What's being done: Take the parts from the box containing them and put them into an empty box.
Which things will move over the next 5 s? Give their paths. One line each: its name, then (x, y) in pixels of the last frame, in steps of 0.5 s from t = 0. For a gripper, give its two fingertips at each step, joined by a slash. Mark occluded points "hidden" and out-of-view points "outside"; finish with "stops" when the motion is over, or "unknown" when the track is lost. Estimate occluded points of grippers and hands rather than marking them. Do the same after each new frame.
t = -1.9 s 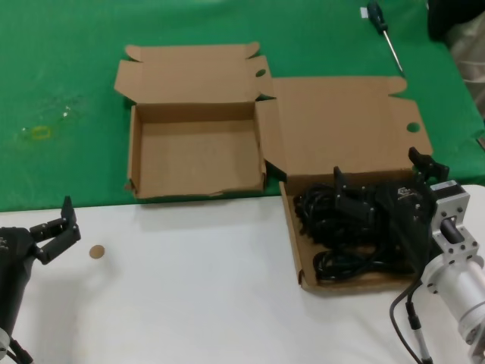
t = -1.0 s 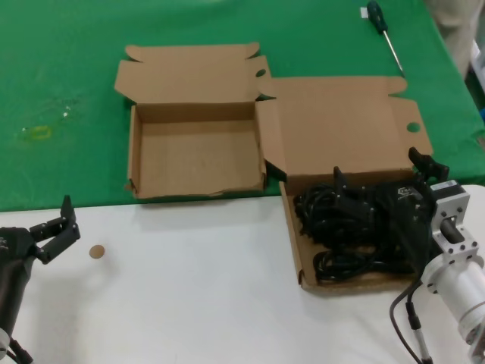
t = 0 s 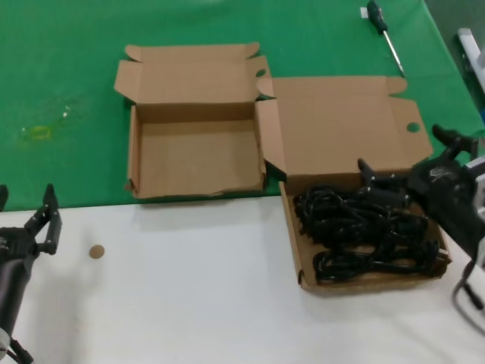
bundled black power cord: (362, 218) (362, 218) (362, 218) (362, 218) (362, 217) (362, 216) (348, 184) (289, 140) (218, 126) (194, 129) (196, 135)
robot's left gripper: (5, 193)/(51, 190) (18, 190)/(40, 188) (26, 188)/(33, 188) stops
robot's right gripper: (363, 166)/(433, 132) (377, 213)/(422, 151) (382, 257)/(405, 185) (384, 251)/(405, 187) (380, 242)/(395, 198) (379, 231)/(386, 211) (371, 200)/(376, 187) (309, 147)/(314, 133) (226, 136)/(231, 123) (199, 140)/(203, 128) (205, 137)/(209, 126)

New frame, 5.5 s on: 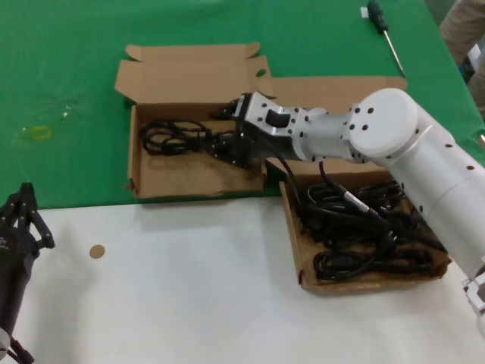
robot's left gripper: (26, 188)/(32, 188) (26, 188)/(32, 188) (24, 189)/(34, 188) (14, 191)/(43, 189) outside/(58, 192) outside/(66, 196) outside/(69, 198) stops
robot's right gripper: (207, 139)/(213, 120) (215, 134)/(228, 97) (214, 144)/(238, 87) (215, 151)/(254, 92) (232, 153)/(282, 103) (263, 156)/(323, 117) (306, 164)/(374, 137) (341, 172)/(413, 154) stops

